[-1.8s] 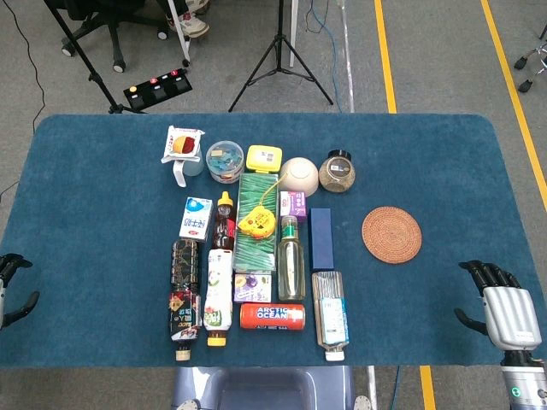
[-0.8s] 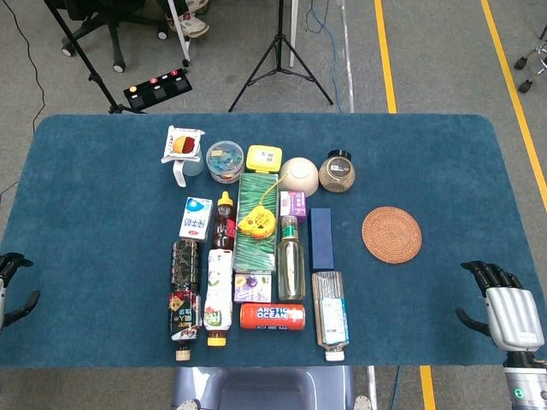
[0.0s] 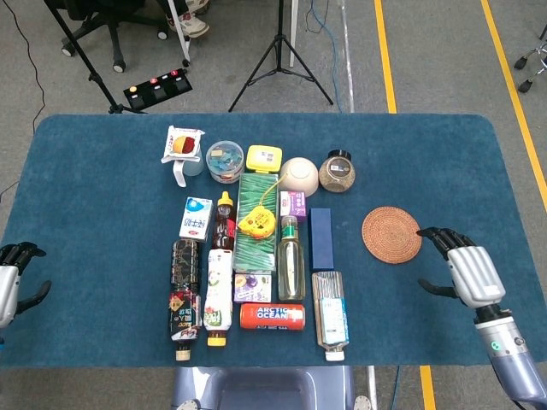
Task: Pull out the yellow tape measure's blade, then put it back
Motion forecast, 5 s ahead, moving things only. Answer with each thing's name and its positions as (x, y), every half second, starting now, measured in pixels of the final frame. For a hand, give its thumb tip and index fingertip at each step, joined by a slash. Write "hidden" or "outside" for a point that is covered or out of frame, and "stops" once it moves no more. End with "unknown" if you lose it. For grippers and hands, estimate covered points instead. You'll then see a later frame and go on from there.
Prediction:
yellow tape measure: (258, 222) (258, 222) (258, 222) (258, 222) (258, 222) (258, 222) (260, 223) (263, 226) (273, 227) (296, 229) (316, 233)
left robot hand: (50, 282)/(44, 254) (53, 280)/(49, 252) (55, 279)/(51, 251) (51, 282)/(47, 255) (46, 286)/(42, 259) (43, 287)/(38, 261) (41, 288)/(36, 262) (41, 288)/(36, 262) (48, 283)/(44, 255) (75, 272)/(77, 244) (116, 265)/(124, 237)
right robot hand: (419, 281)/(418, 232) (370, 263)/(357, 219) (325, 249)/(300, 208) (295, 241)/(265, 210) (277, 231)/(246, 211) (273, 228)/(244, 210) (274, 228)/(246, 212) (278, 230)/(250, 214) (288, 235)/(262, 214) (308, 245)/(286, 213) (325, 251)/(309, 216)

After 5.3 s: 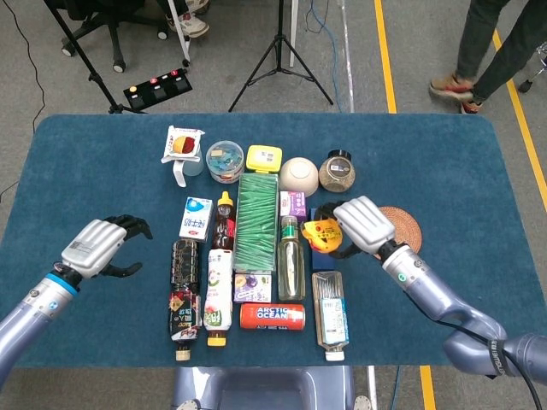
yellow tape measure: (323, 235) (327, 239) (329, 241) (324, 244) (311, 247) (304, 248) (300, 247) (296, 246) stops
left robot hand: (140, 265)/(151, 237) (176, 266)/(191, 238) (214, 258)/(227, 236) (239, 252)/(255, 229) (249, 250)/(263, 228) (256, 248)/(270, 227) (262, 246)/(276, 226) (267, 247)/(281, 228) stops
right robot hand: (332, 255)/(317, 218) (333, 259)/(321, 222) (334, 261)/(325, 224) (328, 266)/(320, 226) (315, 268)/(307, 229) (309, 269)/(302, 230) (306, 268)/(298, 229) (303, 266)/(293, 227) stops

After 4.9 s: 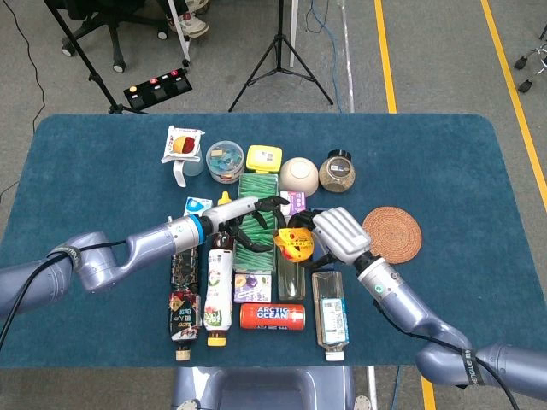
yellow tape measure: (294, 243) (296, 242) (297, 241) (299, 239) (300, 238) (304, 238) (309, 242) (308, 248) (310, 248) (313, 247) (317, 247)
left robot hand: (272, 248)/(284, 228) (270, 243)/(280, 226) (269, 240)/(279, 226) (267, 235)/(266, 230) (267, 231)/(266, 226) (262, 227)/(262, 223) (243, 226)/(242, 222) (213, 223)/(213, 218) (191, 221)/(190, 216) (170, 214)/(169, 210) (145, 208)/(143, 204)
right robot hand: (301, 264)/(291, 225) (303, 262)/(292, 224) (304, 261)/(294, 222) (305, 259)/(295, 221) (307, 259)/(297, 220) (310, 259)/(302, 220) (315, 261)/(308, 224) (315, 266)/(307, 230) (316, 266)/(309, 230) (320, 265)/(312, 229) (325, 264)/(316, 228)

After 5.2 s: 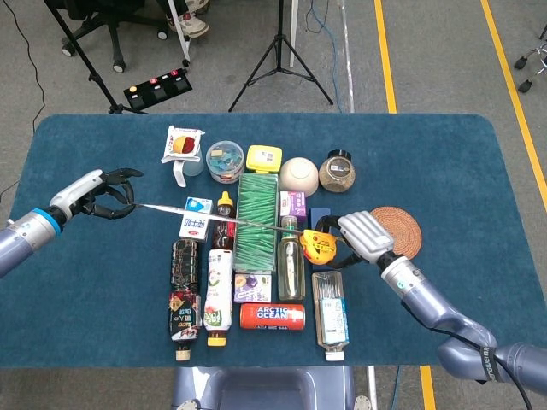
yellow tape measure: (319, 247) (312, 245) (301, 240) (291, 235) (290, 233) (296, 233) (299, 231) (288, 231) (269, 232) (262, 233) (262, 234)
left robot hand: (133, 207)/(132, 202) (148, 208)/(146, 203) (182, 214)/(181, 209) (217, 221)/(216, 216) (234, 225)/(234, 216) (214, 220)/(211, 196) (170, 221)/(162, 190) (137, 224)/(129, 194) (119, 226)/(111, 199) (113, 228)/(104, 202) (109, 226)/(98, 198)
right robot hand: (327, 264)/(318, 228) (321, 262)/(312, 227) (310, 258)/(301, 222) (302, 253)/(291, 217) (301, 251)/(290, 214) (307, 250)/(296, 214) (312, 249)/(300, 213) (301, 247)/(288, 212) (280, 247)/(268, 214) (283, 246)/(256, 202) (309, 238)/(281, 190)

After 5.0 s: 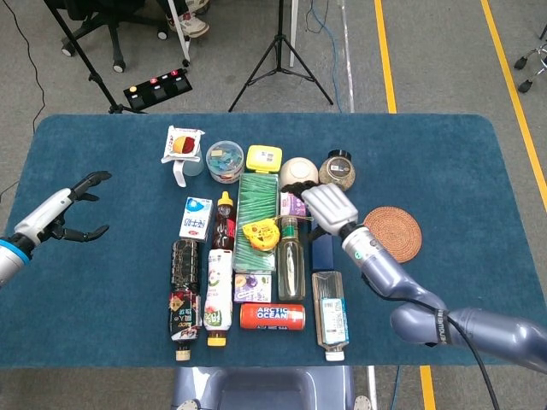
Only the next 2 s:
left robot hand: (109, 226)/(98, 198) (84, 228)/(87, 204) (65, 238)/(63, 220) (59, 259)/(56, 240) (62, 277)/(61, 259)
right robot hand: (309, 238)/(281, 190) (357, 222)/(357, 205) (411, 223)/(416, 215) (448, 243)/(457, 240) (466, 260)/(478, 261)

